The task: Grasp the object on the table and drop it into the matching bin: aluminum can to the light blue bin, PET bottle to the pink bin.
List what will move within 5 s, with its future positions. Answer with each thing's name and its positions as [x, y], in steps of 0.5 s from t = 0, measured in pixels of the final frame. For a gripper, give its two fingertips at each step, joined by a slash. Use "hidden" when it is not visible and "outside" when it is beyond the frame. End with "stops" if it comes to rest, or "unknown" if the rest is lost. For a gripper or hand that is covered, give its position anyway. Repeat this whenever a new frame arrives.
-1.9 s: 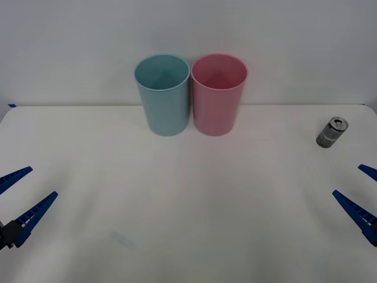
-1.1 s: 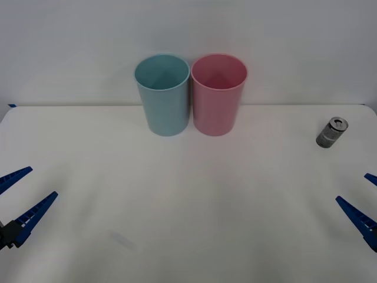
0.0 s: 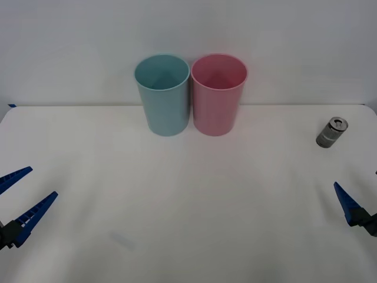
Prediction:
black aluminum can: [332, 132] [332, 132] [332, 132] [332, 132] [332, 132] [332, 132] [333, 132] [331, 132] [327, 132] [323, 140] [316, 146]
robot's right gripper: [339, 185]/outside [334, 170]/[369, 165] [329, 157]/[363, 155] [321, 144]/[354, 144] [315, 132]/[348, 133] [315, 129]/[347, 129] [327, 130]/[337, 130] [328, 129]/[330, 129] [324, 128]/[325, 128] [318, 133]/[320, 133] [310, 142]/[312, 141]

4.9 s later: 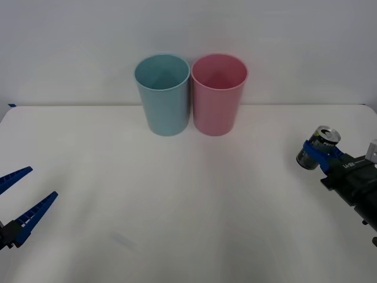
black aluminum can: [318, 147] [299, 137] [268, 106] [237, 80] [208, 57] [185, 46] [162, 35] [161, 55] [159, 76] hidden hidden
robot's right gripper: [311, 141]/[313, 140] [293, 132]/[294, 131] [259, 101]/[261, 100] [227, 76]/[229, 75] [199, 54]/[201, 53] [168, 35]/[170, 35] [155, 31]/[157, 30] [153, 28]/[156, 27] [139, 32]/[168, 20] [139, 46]/[170, 33] [169, 77]/[196, 59]

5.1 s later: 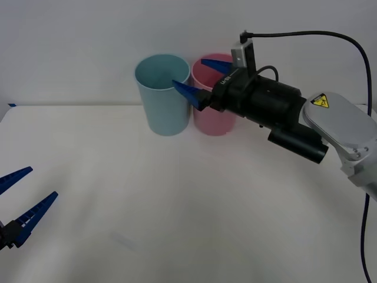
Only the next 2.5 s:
robot's right gripper: [175, 82]/[201, 64] [224, 115]/[245, 90] [269, 150]/[287, 120] [300, 174]/[316, 143] [319, 193]/[338, 163] [330, 206]/[351, 177]

